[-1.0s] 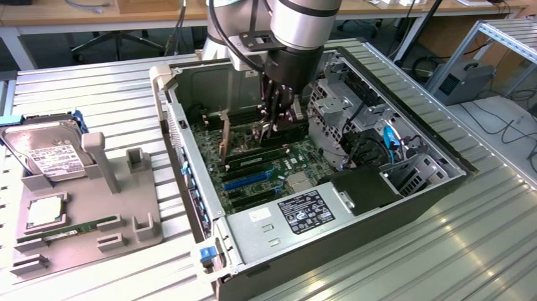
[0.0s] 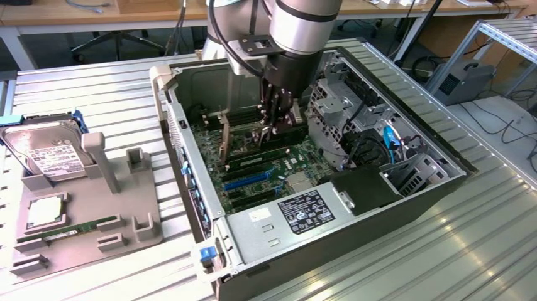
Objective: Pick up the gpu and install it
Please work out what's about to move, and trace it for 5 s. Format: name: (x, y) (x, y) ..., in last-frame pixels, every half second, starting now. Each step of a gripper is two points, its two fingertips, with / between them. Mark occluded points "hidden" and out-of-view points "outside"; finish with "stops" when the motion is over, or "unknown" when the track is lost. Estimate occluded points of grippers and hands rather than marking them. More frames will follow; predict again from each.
graphics card: (266, 140) (266, 141) (265, 143) (265, 144) (264, 146) (263, 147) (262, 148) (260, 148) (259, 149) stops
gripper: (269, 131)/(272, 138) (267, 136)/(271, 144) (269, 138)/(273, 146) (266, 140)/(270, 147) (265, 141)/(269, 148) (264, 142)/(268, 149) (263, 143)/(267, 150) (262, 144)/(266, 151) (261, 145)/(265, 152) (259, 146)/(263, 153) (257, 147)/(260, 154)

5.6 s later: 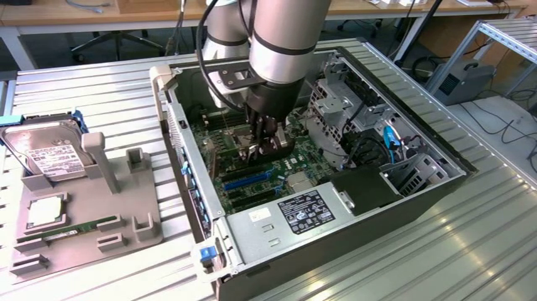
graphics card: (254, 153) (253, 154) (252, 155) (251, 156) (249, 158) (248, 159) stops
gripper: (256, 149)/(259, 156) (255, 150)/(259, 157) (254, 150)/(258, 158) (254, 151)/(258, 158) (253, 153)/(256, 160) (251, 154)/(255, 162) (251, 156)/(255, 164) stops

